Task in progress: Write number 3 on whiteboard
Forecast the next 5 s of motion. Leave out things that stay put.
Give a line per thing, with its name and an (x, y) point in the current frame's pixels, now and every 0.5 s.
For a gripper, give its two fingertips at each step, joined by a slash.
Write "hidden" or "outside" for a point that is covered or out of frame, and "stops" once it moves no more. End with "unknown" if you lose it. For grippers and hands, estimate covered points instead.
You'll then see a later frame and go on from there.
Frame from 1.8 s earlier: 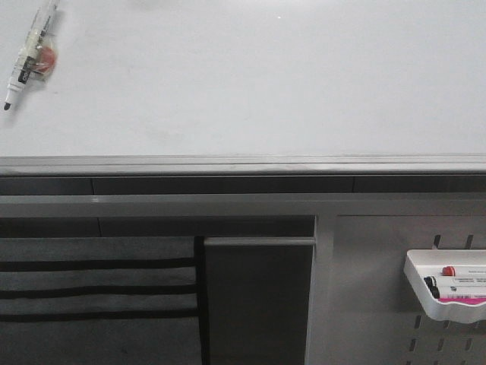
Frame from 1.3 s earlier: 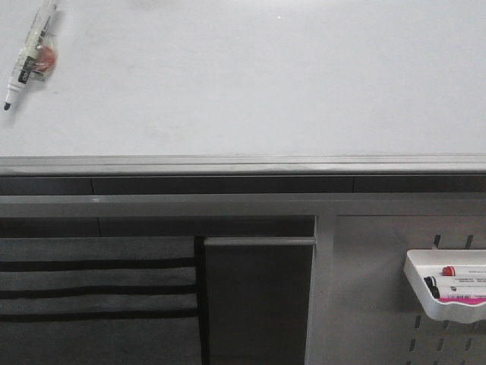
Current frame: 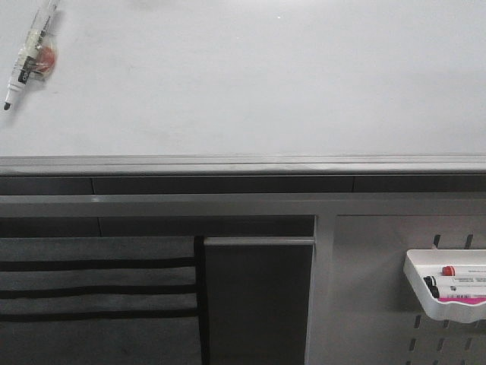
whiteboard marker with taped red magnet: (33, 52) (33, 52) (33, 52) (33, 52) (33, 52) (32, 50) (27, 41) (23, 33) (102, 51) (112, 52) (118, 49)
left gripper: outside outside outside outside (28, 94)/(8, 49) (49, 96)/(29, 50) (27, 90)/(14, 51) (6, 84)/(0, 52) (47, 131)/(55, 87) (55, 138)/(67, 103) (62, 134)/(74, 99)
right gripper: outside outside outside outside outside outside outside outside (357, 38)/(364, 53) (224, 8)/(226, 15) (148, 29)/(171, 27)

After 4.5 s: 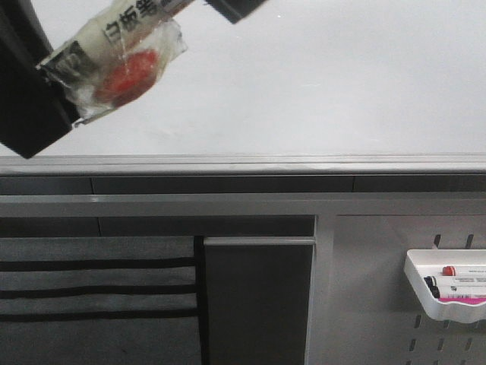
whiteboard marker with taped red magnet: (112, 52) (118, 49) (120, 48) (131, 49) (239, 36) (370, 19) (382, 9) (314, 5) (262, 5) (265, 14) (261, 15)
left gripper: (55, 138)/(67, 103) (62, 134)/(74, 99) (62, 134)/(76, 99) (64, 126)/(82, 70) outside outside outside outside (24, 65)/(8, 46) outside outside
right gripper: (224, 8)/(226, 15) (148, 29)/(171, 27) (152, 29)/(171, 24) (161, 34)/(180, 28) (269, 23)/(286, 20) (401, 8)/(415, 8) outside outside outside (290, 3)/(282, 0) (284, 6)/(275, 2)

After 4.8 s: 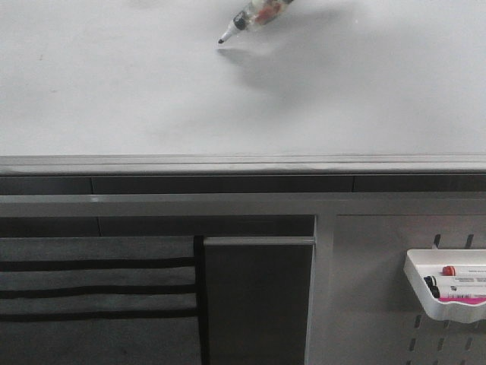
whiteboard marker with taped red magnet: (261, 11) (260, 21) (263, 51) (266, 81) (261, 57) (258, 7) (277, 2) (277, 2) (277, 2) (276, 2) hidden
right gripper: (287, 1)/(279, 0) (279, 13)/(268, 5) (282, 42)/(269, 35) (285, 72)/(270, 65) outside outside outside outside outside outside outside

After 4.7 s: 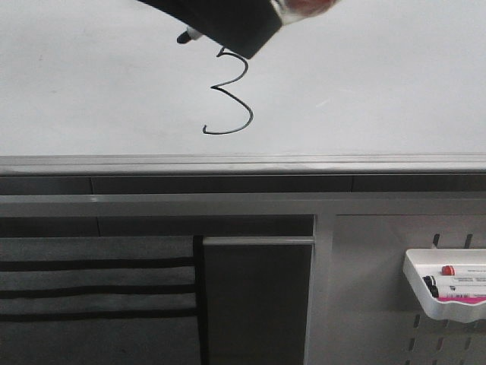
whiteboard marker with taped red magnet: (276, 2) hidden hidden (19, 7) (14, 32) (11, 42) stops
left gripper: (264, 42)/(247, 11) outside outside (18, 33)/(8, 20) (31, 44)/(14, 60) outside outside outside outside outside outside

